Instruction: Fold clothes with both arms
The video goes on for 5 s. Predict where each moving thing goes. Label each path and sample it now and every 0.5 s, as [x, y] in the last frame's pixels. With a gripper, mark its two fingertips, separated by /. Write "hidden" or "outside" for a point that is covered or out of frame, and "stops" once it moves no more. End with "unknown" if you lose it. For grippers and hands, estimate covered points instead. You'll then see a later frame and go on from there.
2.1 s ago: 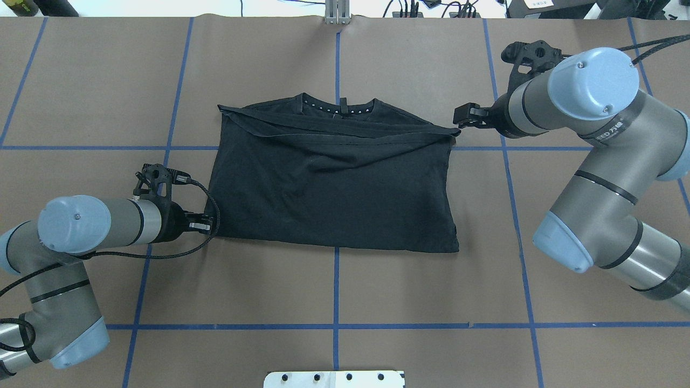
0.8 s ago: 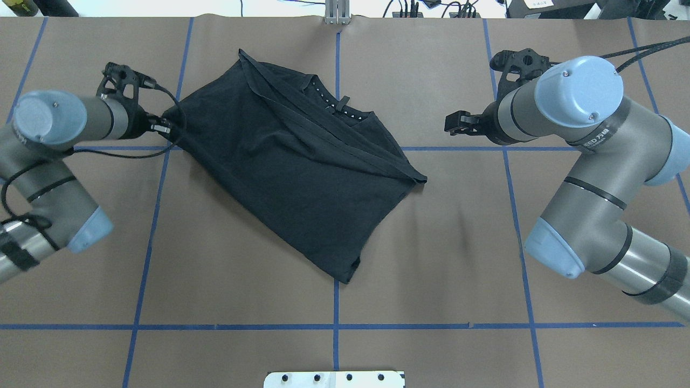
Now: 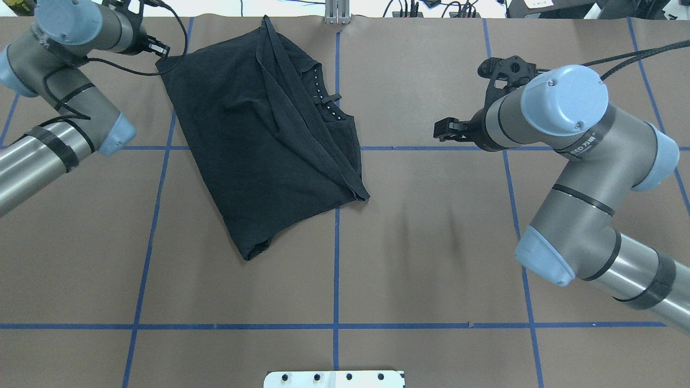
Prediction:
black t-shirt: [263, 136] [263, 136] [263, 136] [263, 136] [263, 136] [263, 136] [263, 136] [263, 136] [272, 146] [282, 169] [288, 173]
robot's left gripper: [154, 43]/[163, 47] [96, 36]/[129, 56] [90, 40]/[124, 58] [90, 41]/[124, 58] [90, 43]/[125, 59] stops
robot's right gripper: [442, 137]/[484, 143] [386, 123]/[425, 133] [346, 116]/[380, 127] [341, 126]/[365, 134] [342, 128]/[362, 134] [346, 130]/[364, 134] [348, 130]/[352, 130] [346, 129]/[347, 129] [353, 162]/[354, 162] [356, 203]/[357, 203] [370, 204]/[370, 204]

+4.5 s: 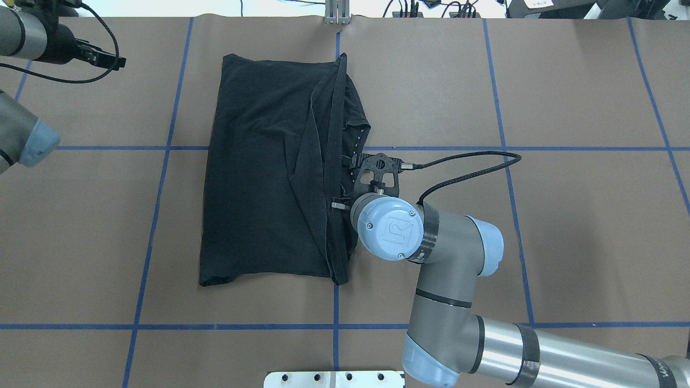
black t-shirt: [282, 170] [289, 173] [294, 176] [294, 176] [294, 176] [294, 176] [294, 176] [299, 179] [303, 183] [307, 186] [310, 191]
robot's right gripper: [357, 204]/[358, 204] [371, 203]/[371, 203] [375, 201]/[381, 201] [348, 190]/[382, 193] [325, 214]/[361, 221] [328, 242]/[352, 246] [336, 253]/[352, 255] [343, 246]/[344, 246] [366, 249]/[367, 250] [386, 274]/[387, 274] [378, 265]/[399, 267]

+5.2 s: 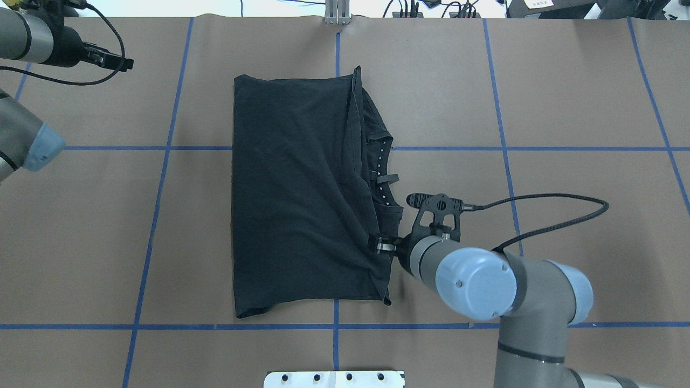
robot's left gripper: [99, 50]/[133, 65] [152, 100]/[184, 108] [201, 205]/[234, 206] [211, 269]/[247, 268] [217, 289]/[255, 288] [228, 301]/[262, 302] [233, 303]/[261, 303] [234, 304]/[259, 304] [237, 304]/[258, 304] [241, 303]/[255, 304] [246, 302]/[248, 302]
robot's right gripper: [379, 241]/[414, 245] [398, 203]/[439, 209] [414, 204]/[456, 208] [419, 204]/[461, 208] [419, 204]/[461, 208] [419, 204]/[460, 208] [418, 204]/[460, 208] [417, 204]/[459, 208] [416, 204]/[458, 208] [416, 204]/[458, 208] [413, 210]/[455, 213]

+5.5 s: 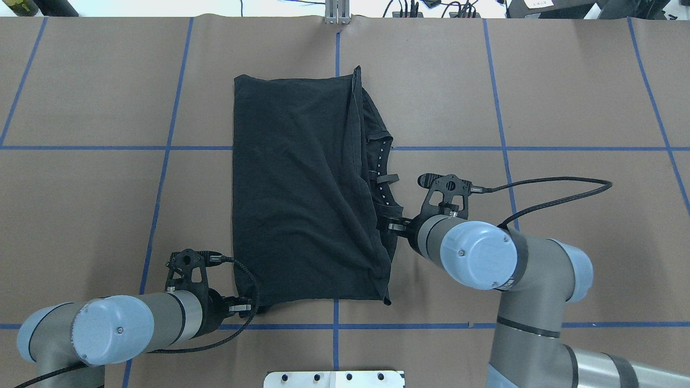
black t-shirt: [312, 193] [312, 193] [312, 193] [312, 193] [312, 193] [312, 193] [312, 193] [312, 193] [312, 193] [320, 201] [324, 228]
robot's right gripper: [388, 222]/[428, 230] [366, 238]/[402, 248] [369, 248]/[397, 257] [375, 250]/[390, 255] [379, 251]/[395, 256] [378, 251]/[395, 256] [377, 251]/[393, 256] [382, 252]/[389, 254] [380, 252]/[382, 253] [383, 248]/[385, 248] [390, 276]/[392, 277]

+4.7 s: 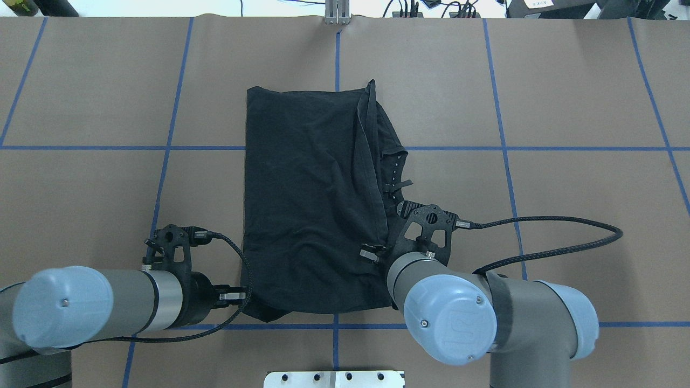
black t-shirt: [322, 204] [324, 241] [326, 227] [328, 207] [329, 193] [330, 190] [332, 186] [333, 181] [334, 175] stops
robot's left gripper: [247, 294]/[248, 294] [230, 304]/[231, 304] [255, 265]/[255, 265] [255, 210]/[256, 210] [256, 164]/[257, 164] [264, 139]/[265, 139] [271, 132]/[271, 132] [270, 128]/[270, 128] [265, 124]/[265, 124] [263, 118]/[269, 118] [219, 97]/[256, 102]
robot's right gripper: [386, 251]/[388, 251] [391, 286]/[393, 286] [396, 262]/[398, 263] [388, 223]/[390, 223] [396, 196]/[398, 197] [391, 174]/[393, 175] [386, 154]/[388, 155] [383, 140]/[385, 140] [390, 135]/[392, 135] [383, 121]/[399, 126] [358, 108]/[398, 120]

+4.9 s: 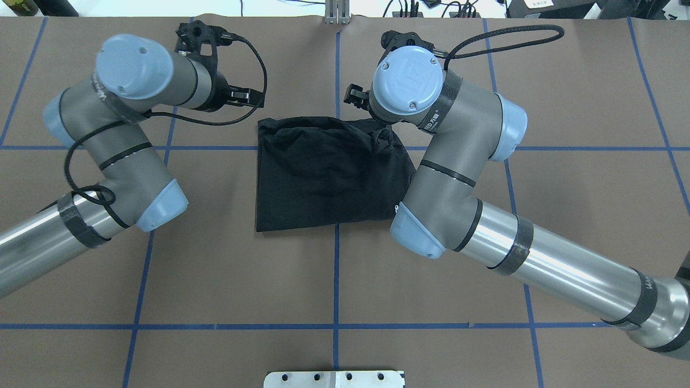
robot's left gripper: [225, 98]/[260, 103] [202, 93]/[241, 101] [201, 93]/[239, 101] [199, 93]/[238, 101] [199, 93]/[238, 101] [199, 93]/[238, 101] [186, 99]/[225, 108] [122, 89]/[167, 105] [2, 66]/[51, 87] outside outside
robot's right gripper: [361, 106]/[401, 119] [338, 139]/[376, 148] [350, 153]/[354, 154] [371, 126]/[371, 126] [375, 96]/[375, 96] [357, 94]/[380, 97] [380, 98]/[419, 101] [451, 113]/[497, 109] [546, 127]/[591, 119] outside outside

